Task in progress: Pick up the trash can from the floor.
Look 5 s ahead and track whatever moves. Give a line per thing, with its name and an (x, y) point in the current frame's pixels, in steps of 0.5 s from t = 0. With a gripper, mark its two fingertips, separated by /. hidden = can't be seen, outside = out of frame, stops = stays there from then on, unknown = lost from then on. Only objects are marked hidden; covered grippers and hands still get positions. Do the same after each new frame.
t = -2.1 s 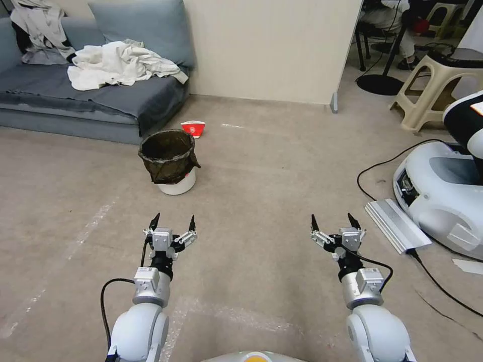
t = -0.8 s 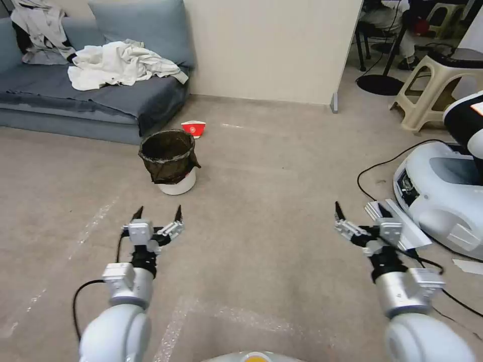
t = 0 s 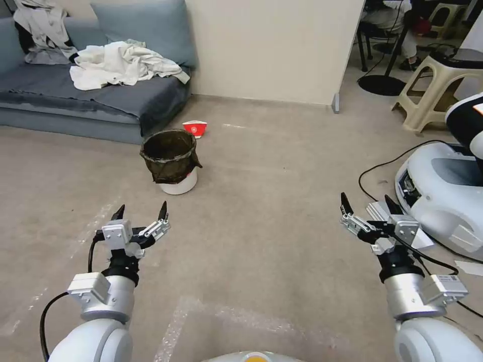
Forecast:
white trash can with black liner: (172, 161) (202, 157) (222, 154) (227, 154) (226, 161) (224, 174) (223, 187) (221, 204) (220, 223) (218, 243) (217, 250)
robot's left gripper: (125, 206)/(166, 201) (124, 207)/(166, 203) (124, 207)/(165, 202) (121, 205)/(163, 201) (121, 205)/(163, 200) (117, 205)/(160, 200) (117, 205)/(159, 200) (116, 205)/(159, 200) (115, 205)/(158, 200) (115, 206)/(157, 200) (122, 210)/(162, 203)
robot's right gripper: (388, 193)/(344, 190) (386, 193)/(343, 191) (386, 193)/(343, 191) (382, 192)/(340, 190) (381, 191)/(339, 190) (380, 191)/(338, 190) stops

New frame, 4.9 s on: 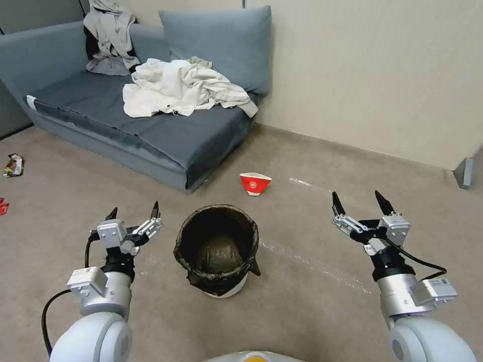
white trash can with black liner: (217, 250) (217, 250) (217, 250) (217, 250) (217, 250) (217, 250) (217, 250) (217, 251) (217, 251) (217, 249) (214, 240)
robot's left gripper: (118, 209)/(158, 202) (146, 221)/(180, 215) (174, 225)/(202, 218) (177, 230)/(206, 224) (174, 229)/(203, 223) (170, 235)/(197, 229) (173, 241)/(193, 237) (181, 242)/(187, 241) (185, 246)/(186, 245) (183, 240)/(183, 239) (179, 229)/(180, 229)
robot's right gripper: (378, 189)/(335, 190) (377, 189)/(335, 190) (386, 192)/(343, 192) (388, 192)/(344, 192) (387, 193)/(344, 192) (387, 193)/(344, 193) (388, 193)/(344, 192) (388, 193)/(345, 193) (390, 193)/(346, 193) (393, 192)/(348, 192) (394, 191)/(348, 191)

